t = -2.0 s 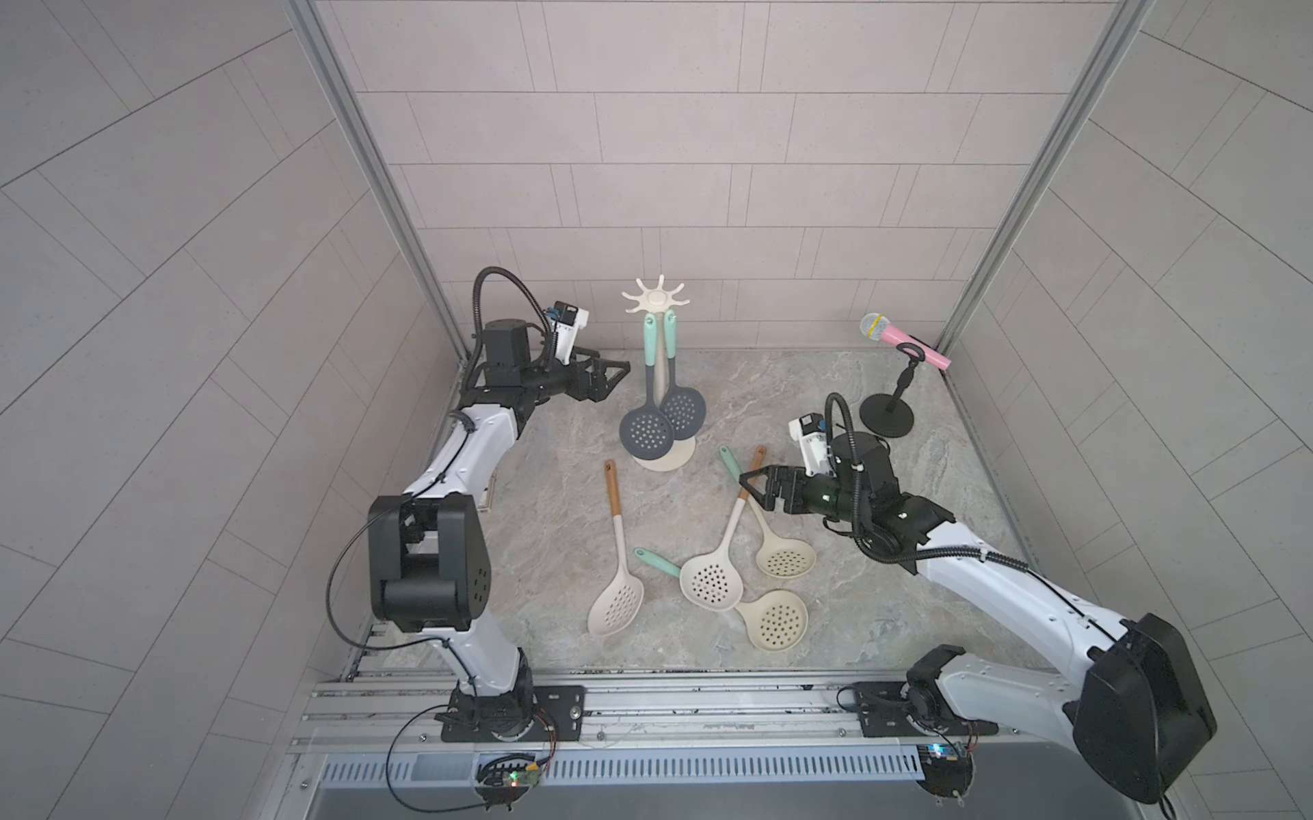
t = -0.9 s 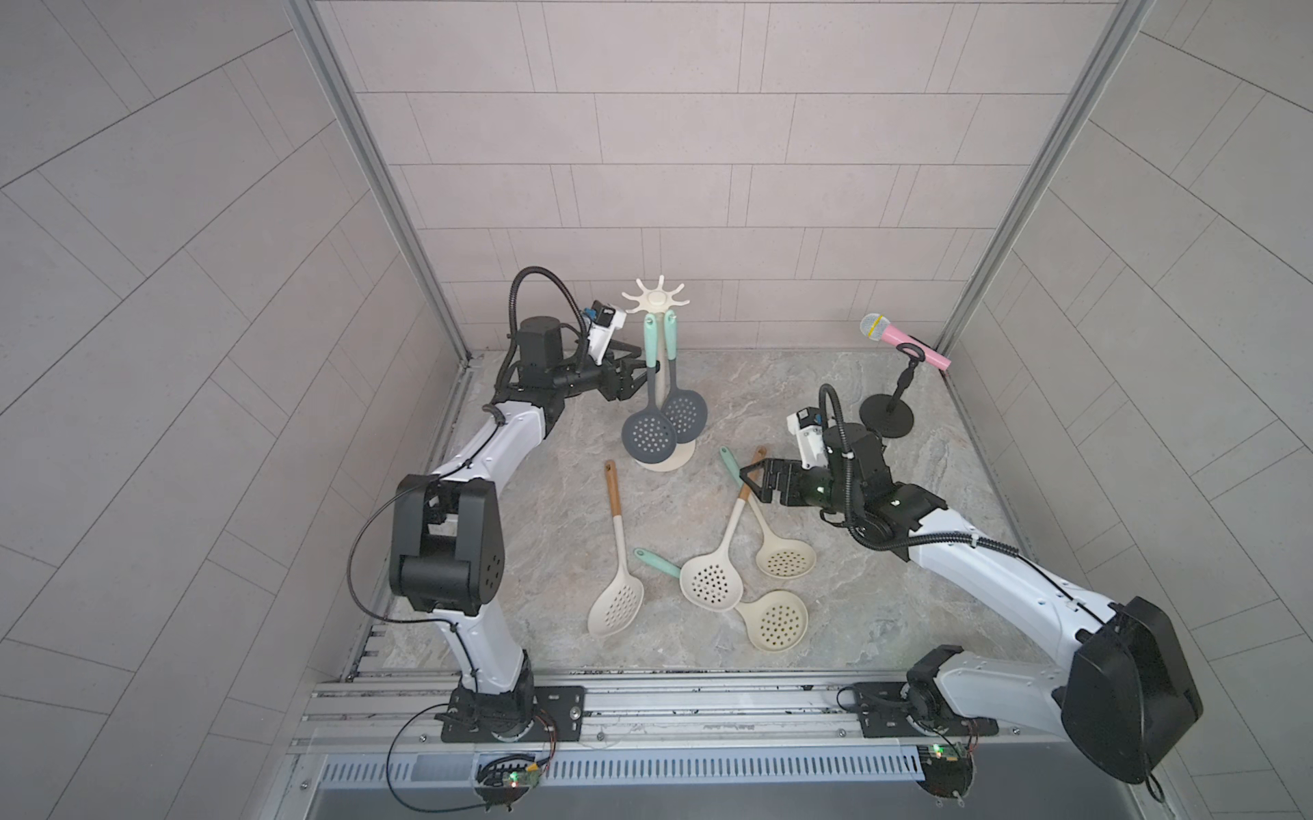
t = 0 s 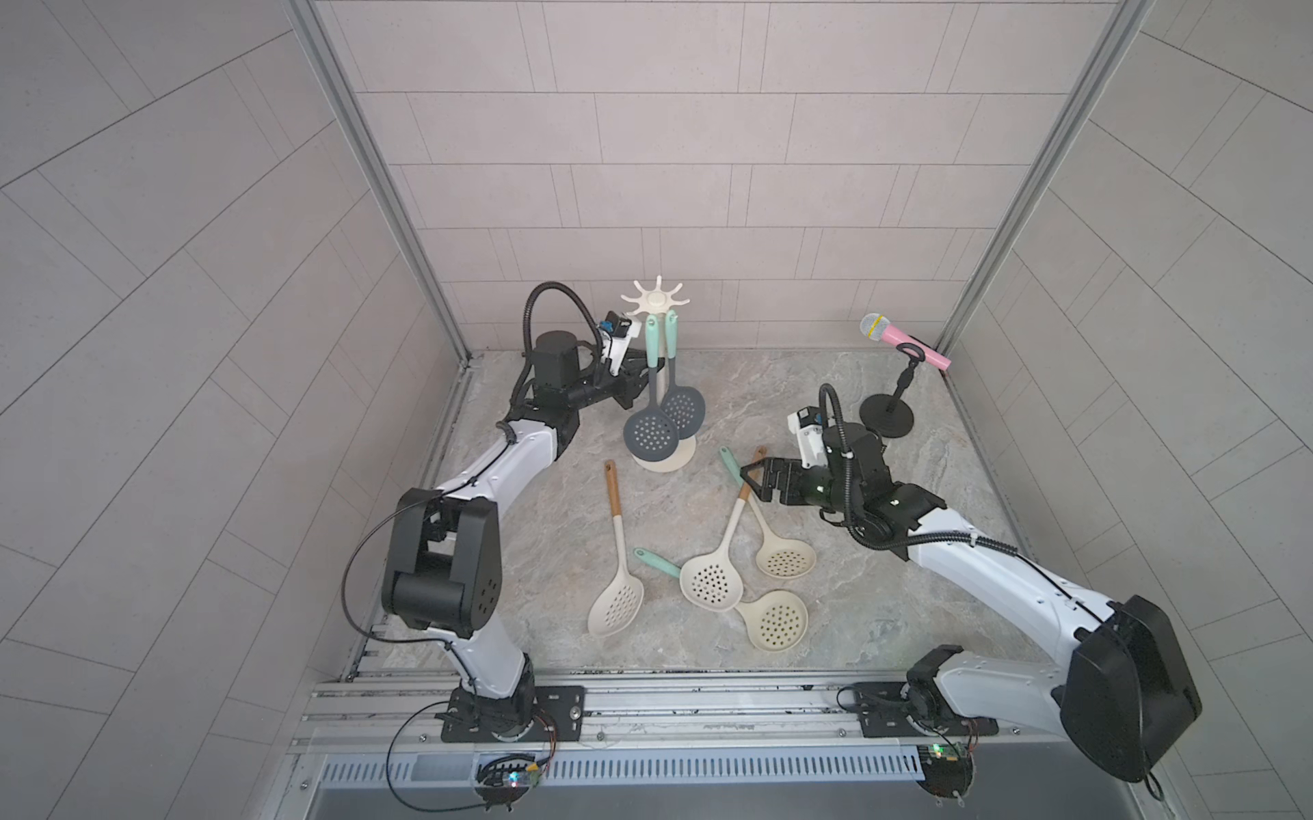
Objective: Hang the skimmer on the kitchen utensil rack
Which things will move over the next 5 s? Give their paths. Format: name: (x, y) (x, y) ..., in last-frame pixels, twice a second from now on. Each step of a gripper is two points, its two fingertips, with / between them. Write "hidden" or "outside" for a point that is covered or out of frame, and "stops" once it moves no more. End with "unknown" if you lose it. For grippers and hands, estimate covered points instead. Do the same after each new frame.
dark grey skimmer with mint handle: (650, 408) (669, 412) (675, 405) (682, 407) stops
left gripper: (665, 367)/(661, 359) (669, 367)/(663, 359) (675, 370)/(664, 362) (678, 375)/(663, 367) (678, 378)/(662, 372) (655, 402)/(640, 396) (631, 425)/(618, 419) (585, 440)/(575, 434) (578, 460)/(567, 450) stops
right gripper: (739, 471)/(747, 465) (741, 469)/(749, 463) (743, 472)/(751, 466) (744, 476)/(753, 470) (743, 479)/(751, 473) (744, 490)/(753, 482) (746, 500)/(754, 490) (740, 506)/(751, 496) (726, 506)/(739, 493) (715, 500)/(732, 488) (717, 497)/(732, 490)

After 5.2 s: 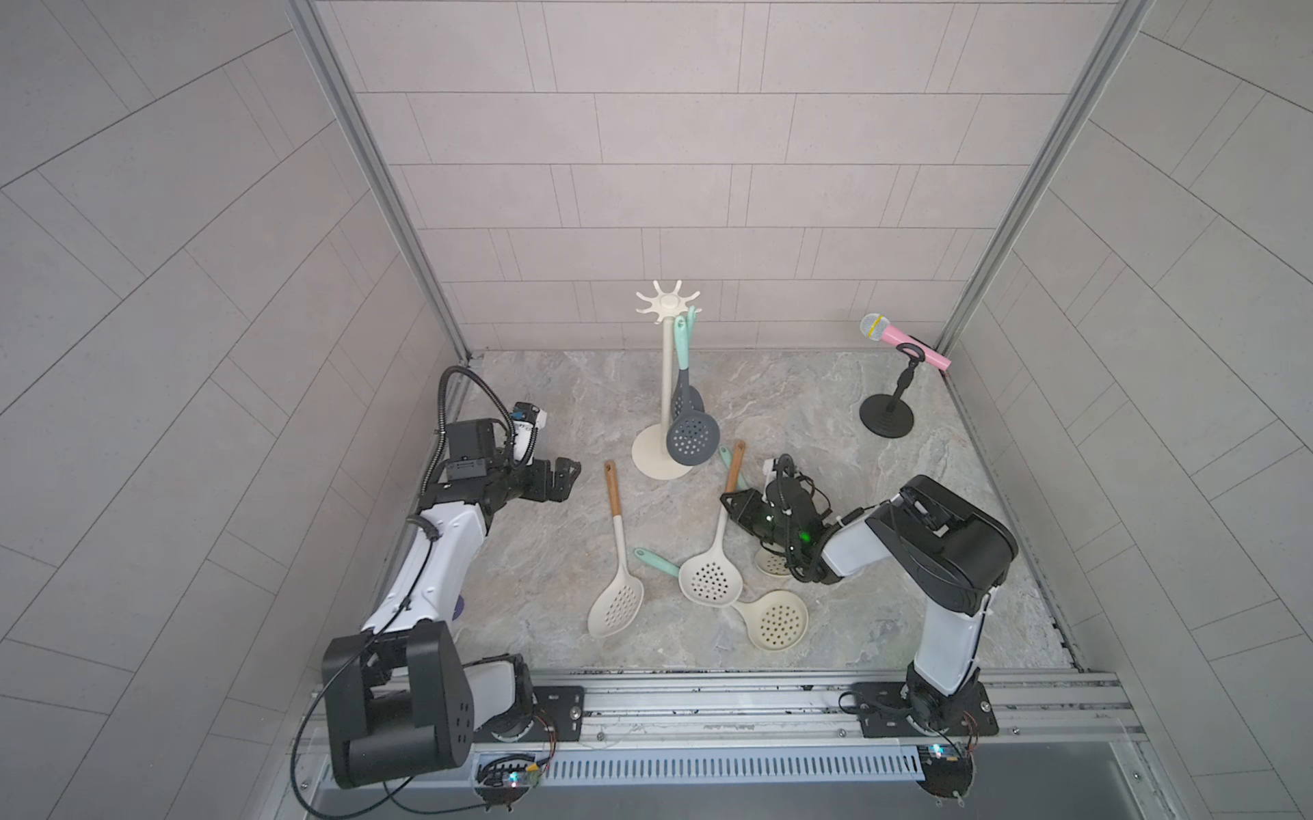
white skimmer with wooden handle: (718, 547) (731, 553) (754, 552) (779, 535) (741, 524) (705, 498) (684, 481) stops
right gripper: (720, 498)/(732, 492) (734, 503)/(745, 497) (753, 492)/(763, 486) (772, 465)/(782, 460) (722, 450)/(732, 445) (684, 425)/(695, 421) (663, 410)/(673, 406) (656, 411)/(667, 406) (654, 414)/(667, 408) (658, 411)/(670, 405) (663, 406)/(673, 402)

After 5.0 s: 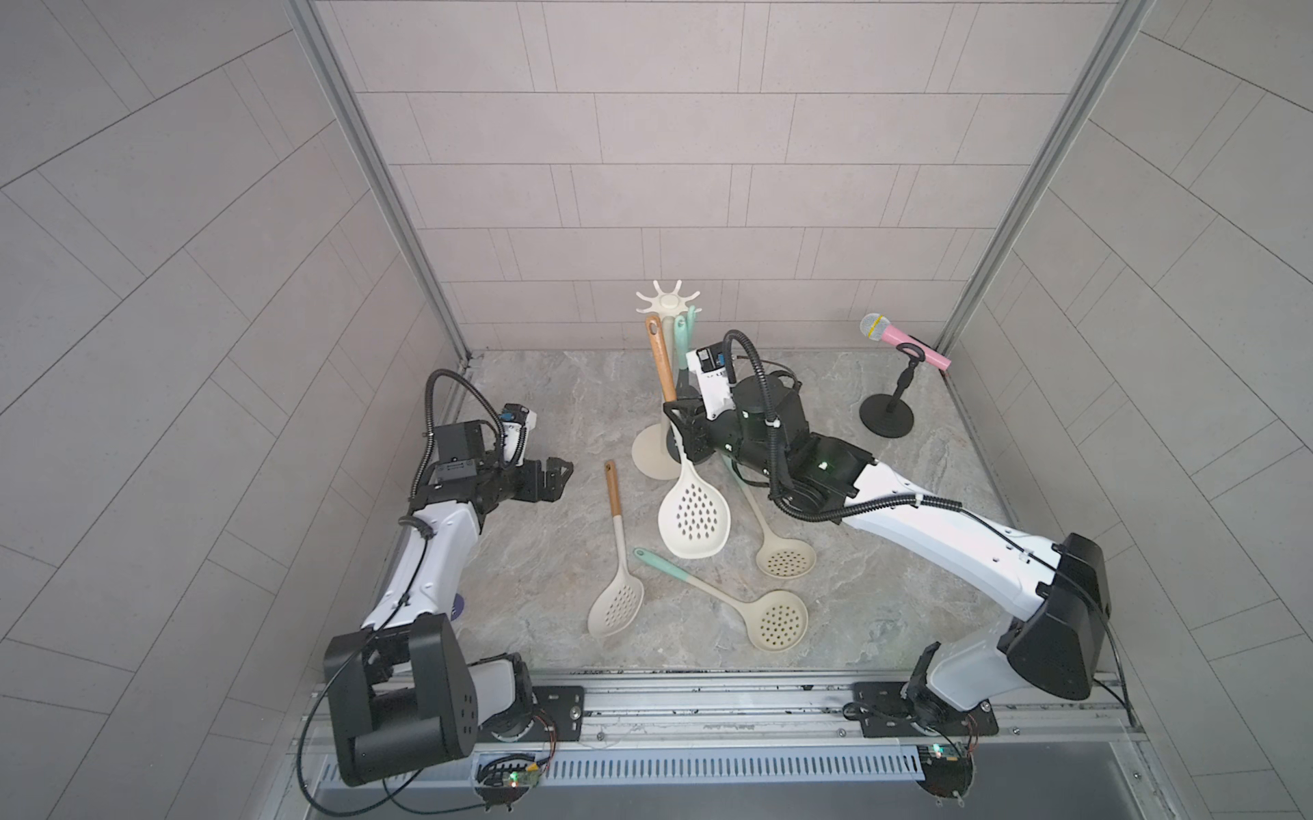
white skimmer with wooden handle: (683, 474) (679, 469) (673, 461) (654, 441) (648, 430) (655, 415) (650, 415) (647, 413) (650, 416) stops
left gripper: (572, 469)/(564, 459) (572, 469)/(564, 459) (572, 467)/(564, 459) (572, 467)/(564, 459) (570, 467)/(562, 459) (571, 467)/(563, 459) (573, 448)/(565, 440) (589, 382)/(581, 374) (647, 391)/(641, 382) (652, 387)/(648, 377) (659, 381)/(652, 363)
right gripper: (663, 406)/(673, 402) (664, 403)/(675, 398) (663, 398)/(673, 394) (659, 392)/(672, 388) (651, 392)/(670, 387) (659, 415)/(679, 406) (685, 437)/(703, 429) (730, 455)/(744, 449) (742, 464)/(755, 457) stops

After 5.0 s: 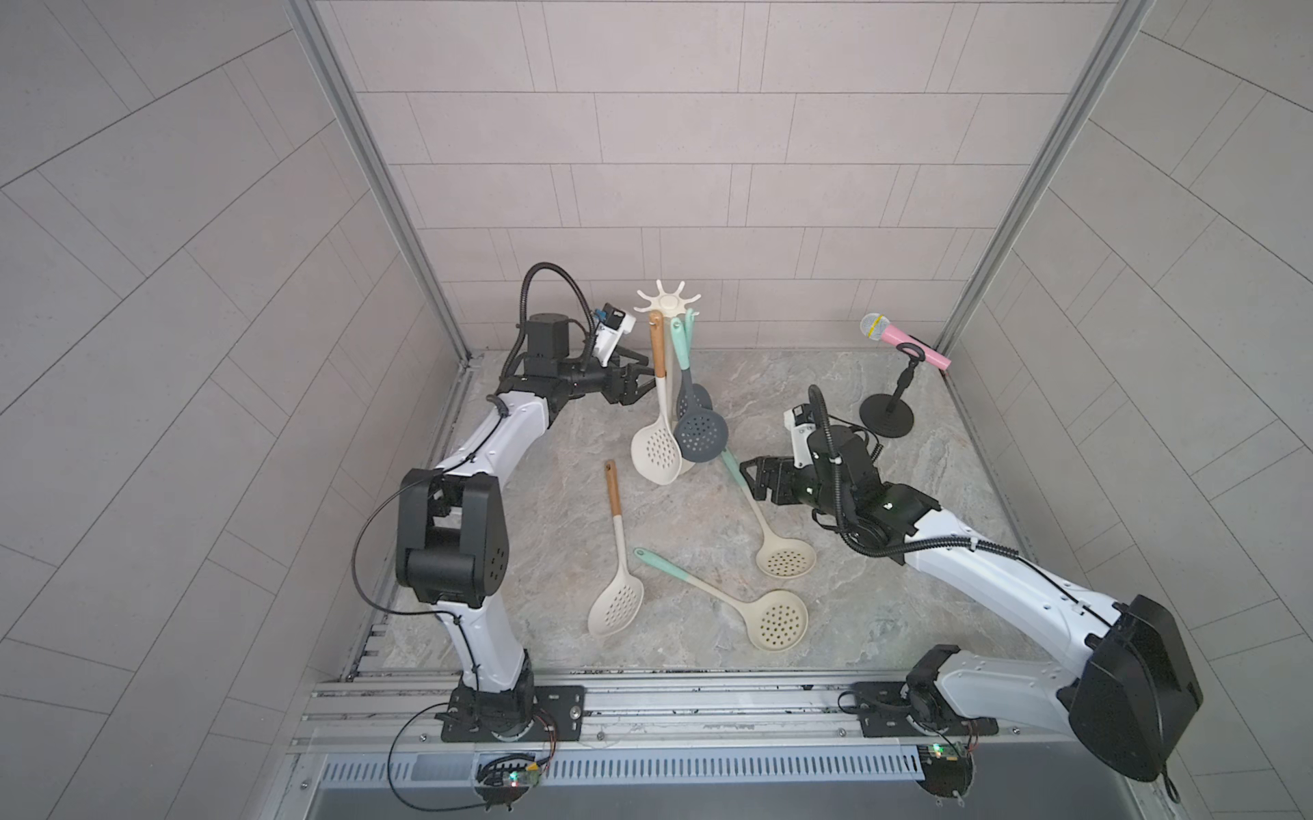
dark grey skimmer with mint handle: (695, 406) (694, 403) (696, 394) (697, 394) (700, 392) (700, 390) (698, 386) (697, 378) (696, 371) stops
dark grey skimmer with mint handle: (693, 383) (693, 381) (693, 373) (693, 372) (693, 370) (690, 370) (685, 370) (681, 364) stops
white skimmer with wooden handle: (659, 418) (658, 416) (663, 408) (665, 410) (668, 409) (673, 413) (677, 414) (685, 407) (689, 401) stops
left gripper: (659, 381)/(652, 363) (670, 362)/(659, 348) (673, 352)/(663, 340) (676, 351)/(666, 341) (680, 353)/(670, 342) (680, 358)/(670, 347) (678, 362)/(668, 352) (677, 363)/(665, 354) (680, 368)/(666, 361) (681, 390)/(667, 384) (681, 422)/(669, 416)

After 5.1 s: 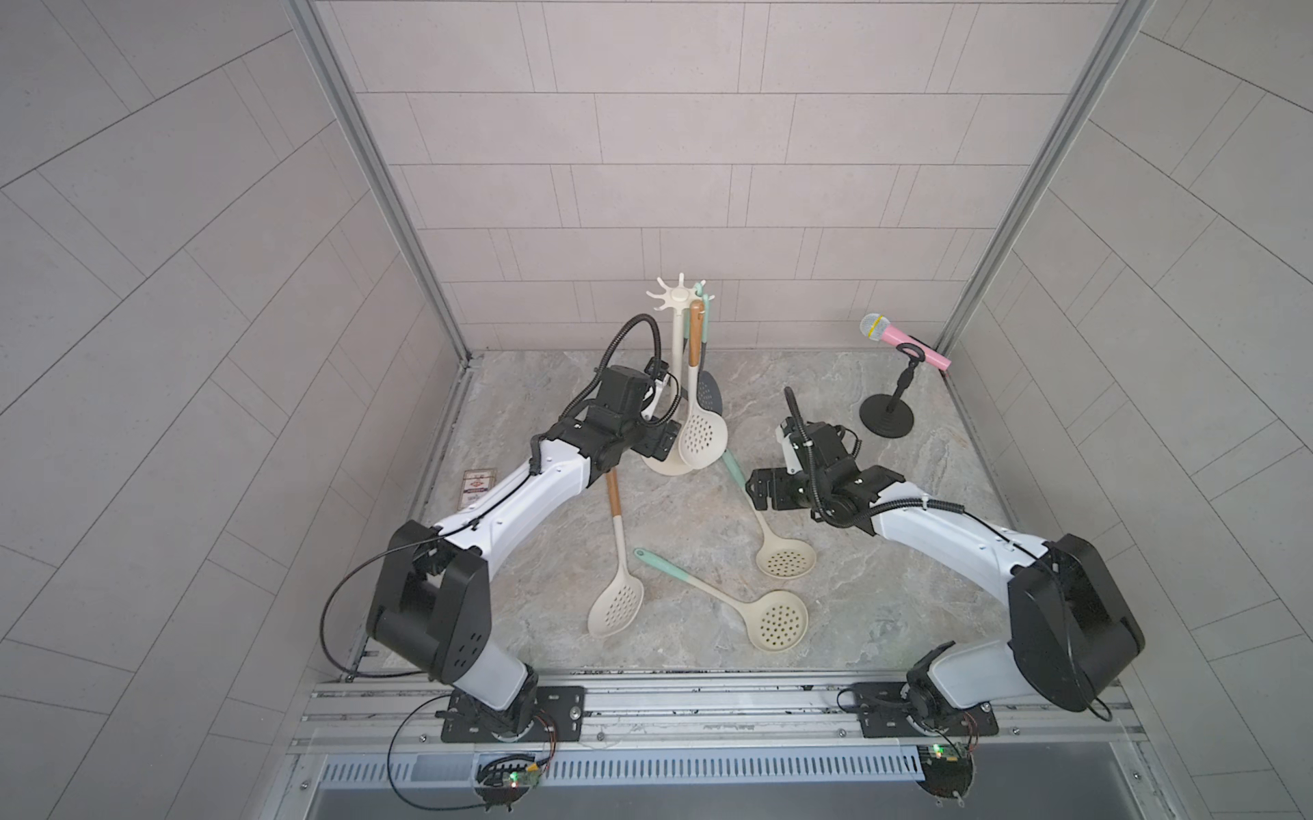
cream skimmer with mint handle: (769, 531) (769, 531) (768, 532) (767, 533) (765, 535) (779, 535) (772, 512) (740, 487) (705, 470) (682, 460) (680, 451)
left gripper: (681, 426)/(669, 420) (595, 449)/(583, 443) (577, 478)/(565, 472) (573, 490)/(561, 484) (569, 501)/(556, 495) stops
right gripper: (745, 484)/(755, 471) (743, 504)/(755, 490) (744, 504)/(756, 491) (745, 501)/(756, 491) (747, 498)/(757, 490) (762, 498)/(772, 490) (761, 469)/(772, 463) (737, 445)/(747, 439) (699, 425)/(709, 420) (676, 413)/(686, 407) (676, 405)/(687, 399)

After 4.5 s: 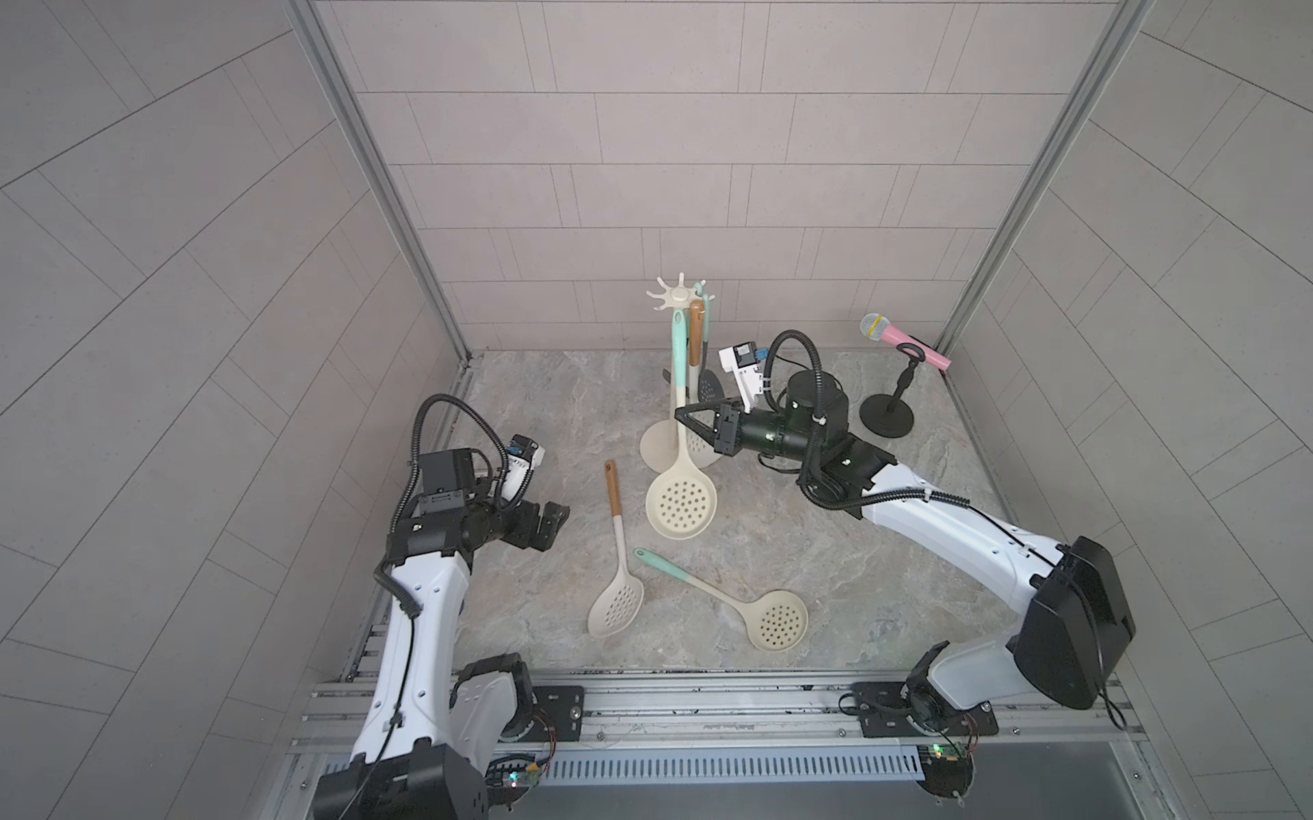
cream skimmer with mint handle: (681, 459) (680, 450) (680, 449) (680, 453) (677, 455) (679, 449) (678, 437) (676, 426) (675, 414) stops
left gripper: (570, 510)/(558, 502) (570, 510)/(558, 502) (570, 510)/(558, 502) (570, 510)/(558, 502) (570, 510)/(558, 502) (570, 510)/(558, 502) (574, 486)/(561, 478) (577, 461)/(565, 454) (581, 437)/(568, 430) (636, 410)/(625, 404) (667, 387)/(658, 380)
right gripper: (675, 412)/(685, 406) (676, 405)/(687, 399) (678, 403)/(687, 397) (677, 405)/(686, 399) (673, 408)/(683, 402) (675, 404)/(685, 396) (687, 422)/(697, 414) (698, 439)/(708, 433) (710, 457)/(720, 451) (739, 467)/(749, 461) (759, 471)/(770, 465)

